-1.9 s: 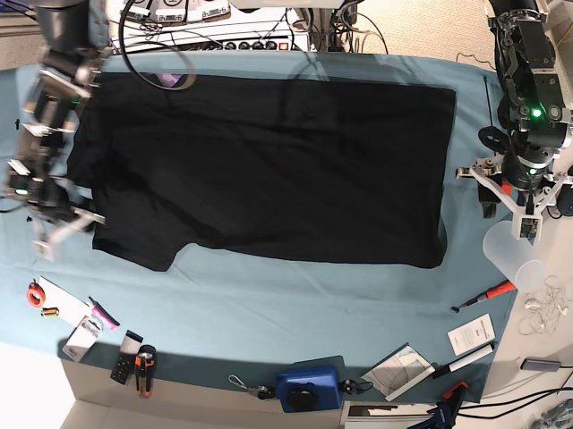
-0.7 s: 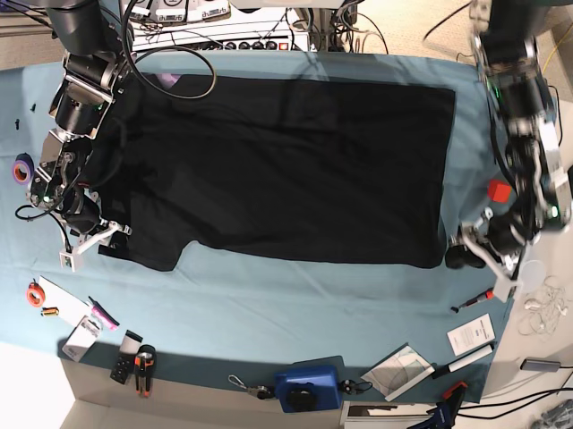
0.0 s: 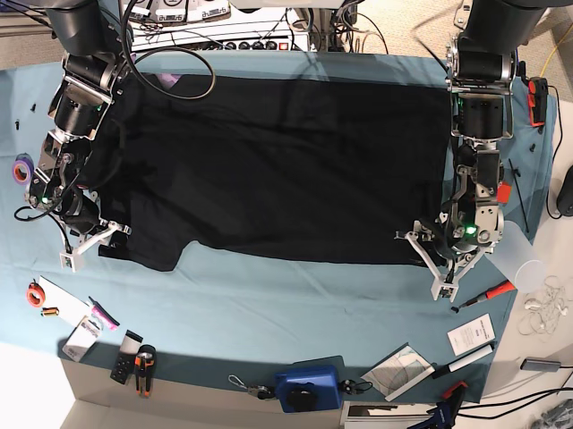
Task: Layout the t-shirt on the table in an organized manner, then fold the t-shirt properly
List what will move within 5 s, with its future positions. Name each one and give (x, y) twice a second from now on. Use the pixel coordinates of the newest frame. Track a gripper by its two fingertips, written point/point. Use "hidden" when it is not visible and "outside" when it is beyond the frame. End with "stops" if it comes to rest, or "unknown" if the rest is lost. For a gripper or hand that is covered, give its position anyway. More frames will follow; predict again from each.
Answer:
black t-shirt: (263, 167) (265, 171) (266, 172) (263, 158) (259, 141) (257, 133) (256, 131) (254, 126) (254, 126) (254, 126) (262, 127)
robot's left gripper: (441, 263)/(418, 260) (426, 261)/(424, 261) (438, 274)/(436, 274) (442, 234)/(440, 234) (440, 205)/(439, 205) (438, 191)/(436, 191) (447, 190)/(445, 190) (442, 156)/(441, 156) (454, 157)/(429, 153) (453, 145)/(430, 146) (421, 146)/(404, 144)
robot's right gripper: (131, 228)/(119, 225) (125, 230)/(123, 230) (115, 253)/(114, 253) (97, 226)/(96, 225) (79, 174)/(78, 174) (78, 132)/(77, 131) (74, 139)/(73, 139) (76, 132)/(75, 132) (87, 117)/(77, 116) stops

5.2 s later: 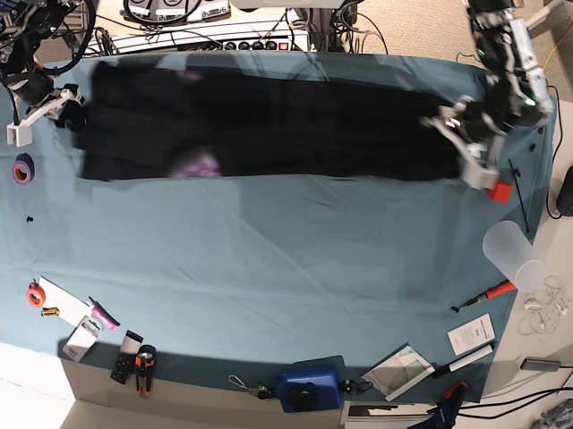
black t-shirt: (268, 128) (274, 129) (239, 127) (237, 127) (233, 128) stops
robot's left gripper: (436, 148)/(432, 148) (443, 162)/(440, 161) (346, 160)/(341, 158) (310, 161)/(306, 159) (283, 175)/(253, 156) (284, 189)/(252, 168) (288, 181)/(254, 158) (287, 180)/(248, 149) (283, 176)/(246, 139) (308, 195)/(264, 172) (274, 180)/(233, 158)
robot's right gripper: (87, 119)/(77, 118) (90, 132)/(80, 131) (88, 134)/(79, 133) stops

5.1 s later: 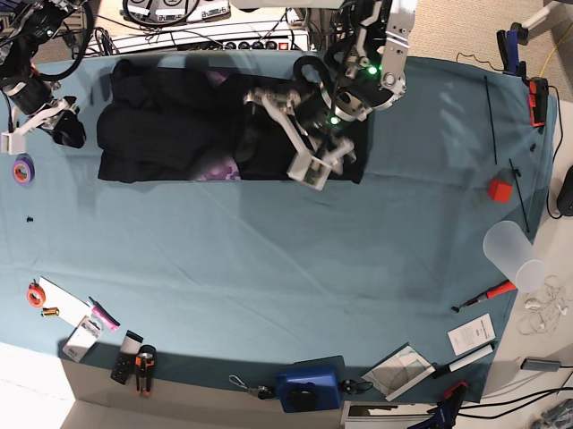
black t-shirt: (232, 125) (232, 125) (232, 125) (234, 125) (236, 125) (221, 130) (180, 141) (139, 151) (169, 147) (178, 146) (178, 145)
robot's left gripper: (282, 181)/(241, 161) (296, 172)/(263, 155) (302, 169)/(270, 151) (302, 170)/(270, 152) (302, 175)/(269, 156) (302, 175)/(269, 156) (309, 174)/(276, 157) (358, 175)/(349, 173) (358, 175)/(349, 173) (357, 180)/(349, 177) (357, 181)/(348, 179)
robot's right gripper: (87, 137)/(77, 136) (76, 142)/(67, 141) (104, 135)/(86, 136) (144, 127)/(127, 124) (164, 123)/(150, 121) (157, 121)/(153, 120) (59, 160)/(54, 159) (71, 176)/(64, 176) (128, 174)/(121, 176) (164, 155)/(157, 159) (184, 152)/(167, 163)

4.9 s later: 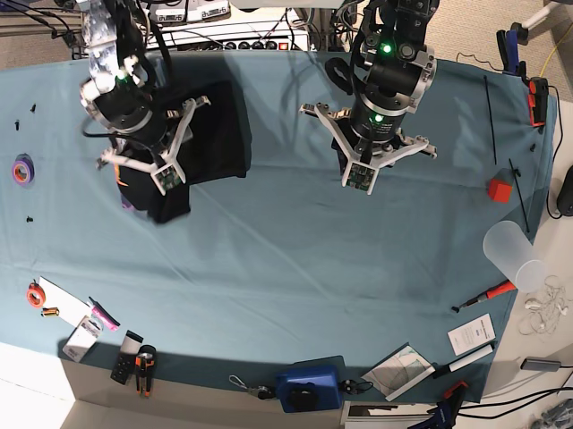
robot's left gripper: (357, 181)/(348, 178) (356, 181)/(348, 179) (355, 181)/(347, 178) (355, 181)/(347, 179) (354, 183)/(346, 181) (354, 183)/(346, 181) (354, 184)/(346, 181) (336, 186)/(328, 183) (305, 176)/(297, 172) (301, 176)/(293, 172) (298, 158)/(291, 154)
robot's right gripper: (182, 146)/(166, 156) (177, 129)/(160, 139) (184, 149)/(167, 160) (211, 142)/(182, 162) (143, 156)/(115, 165) (175, 118)/(149, 130) (231, 82)/(211, 102) (193, 115)/(172, 133) (242, 83)/(227, 97) (202, 132)/(183, 149) (205, 141)/(188, 151)

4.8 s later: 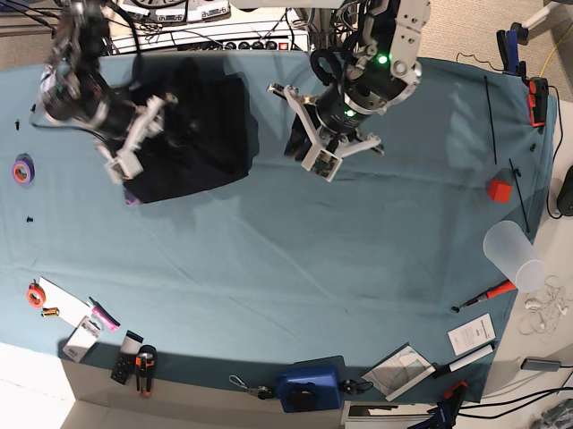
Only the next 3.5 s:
robot's left gripper: (298, 161)/(290, 157) (308, 154)/(301, 150) (366, 162)/(365, 161) (437, 161)/(437, 161) (471, 87)/(470, 87) (470, 9)/(469, 9) outside outside
robot's right gripper: (191, 131)/(173, 142) (184, 157)/(171, 165) (130, 170)/(130, 171) (114, 114)/(113, 114) (138, 56)/(137, 57) outside outside outside

